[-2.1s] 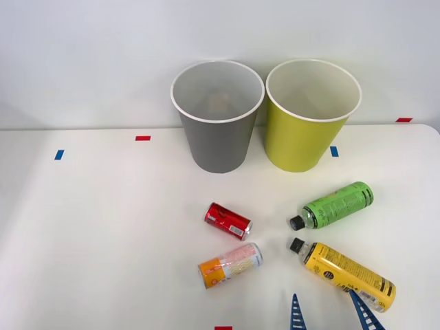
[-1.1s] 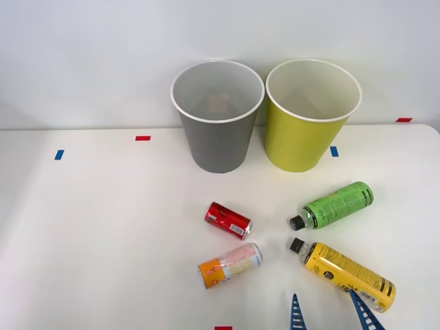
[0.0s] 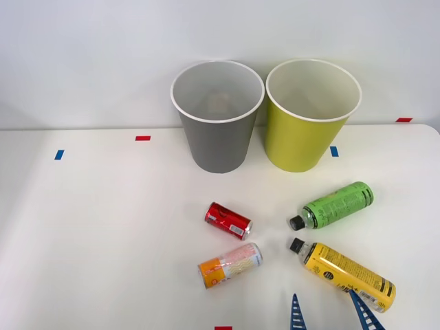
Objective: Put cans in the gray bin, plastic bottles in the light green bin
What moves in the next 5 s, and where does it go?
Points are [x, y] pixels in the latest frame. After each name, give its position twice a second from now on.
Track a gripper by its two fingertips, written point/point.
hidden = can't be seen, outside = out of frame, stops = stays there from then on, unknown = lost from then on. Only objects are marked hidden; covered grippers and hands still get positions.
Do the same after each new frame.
robot's right gripper: [297, 297]/[350, 293] [297, 297]/[350, 293] [297, 297]/[350, 293] [297, 297]/[350, 293] [295, 305]/[348, 298] [307, 285]/[360, 270] [325, 281]/[376, 260] [326, 286]/[369, 252] [335, 286]/[375, 250] [329, 289]/[365, 252] [325, 294]/[357, 253]

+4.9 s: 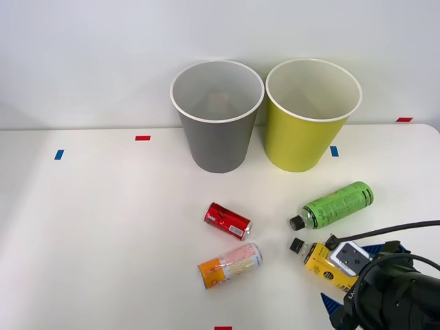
yellow plastic bottle: [346, 274] [346, 274] [346, 274] [346, 274] [346, 274] [346, 274] [346, 274] [329, 265] [313, 232] [302, 179] [290, 127]
robot's right gripper: [327, 295]/[358, 254] [314, 278]/[344, 239] [315, 279]/[343, 240] [314, 279]/[340, 241] [315, 279]/[341, 241] [311, 280]/[337, 243] [321, 268]/[331, 253] [314, 263]/[317, 258] [293, 234]/[297, 230] [271, 191]/[275, 187] [271, 118]/[277, 115]

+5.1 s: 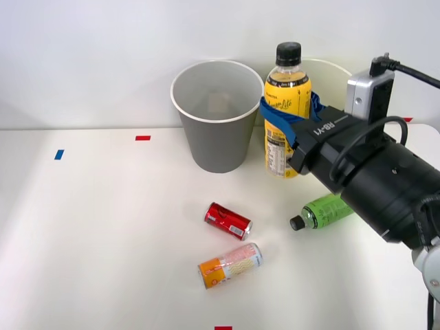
yellow plastic bottle: [287, 113] [293, 54] [297, 30] [299, 35] [300, 70] [301, 105] [300, 126] [298, 127] [296, 128] [295, 124] [294, 119]
robot's right gripper: [273, 101]/[279, 98] [283, 33]/[289, 32] [290, 5]/[296, 5] [293, 9]/[299, 9] [292, 11]/[302, 10] [270, 9]/[319, 3] [277, 41]/[326, 33] [302, 100]/[354, 93] [317, 165]/[368, 162] [332, 197]/[386, 198] [335, 209]/[391, 209]

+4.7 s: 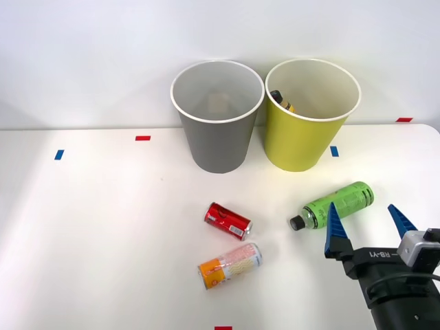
robot's right gripper: [335, 206]/[389, 208] [334, 211]/[391, 212] [320, 224]/[373, 225] [306, 266]/[359, 256] [307, 306]/[363, 298] [299, 323]/[354, 314] stops

